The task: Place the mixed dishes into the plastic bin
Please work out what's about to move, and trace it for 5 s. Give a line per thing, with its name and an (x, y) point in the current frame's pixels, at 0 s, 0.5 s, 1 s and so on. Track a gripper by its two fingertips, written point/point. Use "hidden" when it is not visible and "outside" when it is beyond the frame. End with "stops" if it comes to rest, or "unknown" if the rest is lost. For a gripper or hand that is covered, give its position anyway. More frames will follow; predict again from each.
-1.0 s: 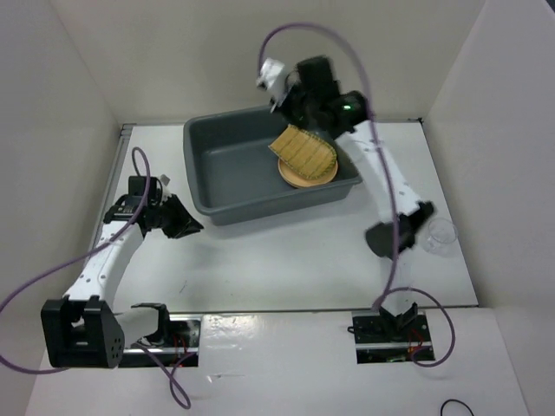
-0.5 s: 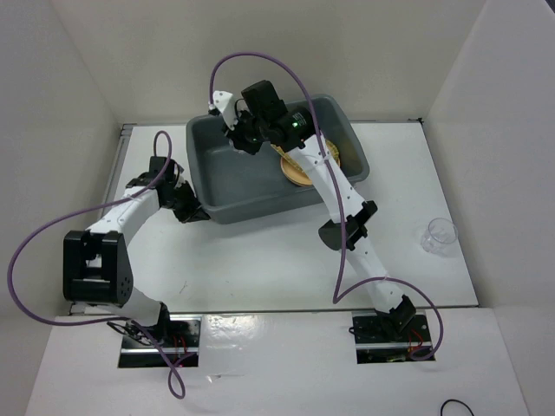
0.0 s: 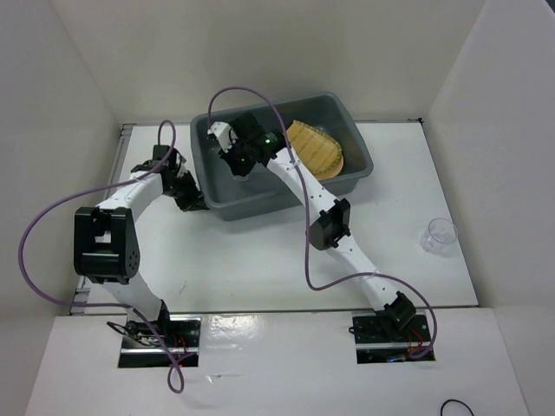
grey plastic bin: (279, 157) (279, 157) (289, 158) (298, 159) (298, 159) (298, 159) (298, 159) (298, 150) (297, 144) stops
clear plastic cup: (241, 169) (249, 169) (260, 169) (271, 172) (271, 172) (271, 172) (271, 172) (266, 159) (264, 152) stops
robot's left gripper: (209, 207)/(209, 207) (213, 220)/(216, 219) (235, 230)/(239, 228) (252, 247)/(256, 244) (244, 242)/(254, 239) (255, 237)/(272, 238) (251, 232)/(274, 232) (224, 214)/(247, 206) (207, 204)/(231, 193) (180, 212)/(207, 199) (173, 224)/(201, 210)
robot's right gripper: (233, 173)/(234, 172) (239, 174)/(243, 168) (236, 140)/(256, 121) (307, 95)/(315, 90) (285, 109)/(292, 104) (319, 93)/(328, 88) (339, 90)/(348, 86) (348, 93)/(358, 88) (373, 139)/(401, 124) (403, 249)/(423, 236) (412, 247)/(433, 236)

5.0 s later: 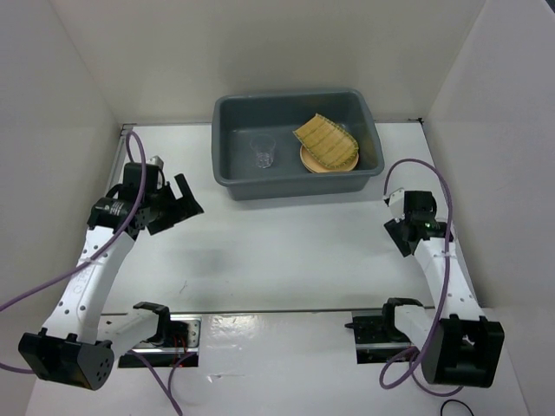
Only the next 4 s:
clear plastic cup: hidden hidden hidden (342, 119) hidden hidden (265, 168) stops
robot's left gripper: (173, 223)/(201, 210) (171, 231)/(199, 218) (169, 233)/(196, 219) (164, 235)/(192, 221) (150, 231)/(180, 217) (149, 233)/(179, 219) (149, 233)/(179, 219) (148, 233)/(178, 219) (138, 207)/(168, 198)
robot's right gripper: (411, 248)/(432, 236) (418, 239)/(440, 229) (428, 237)/(429, 236) (336, 128)/(337, 126) (257, 176)/(258, 174) (252, 172)/(253, 170) (253, 178)/(257, 169) (258, 160)/(275, 138) (360, 146)/(395, 126)

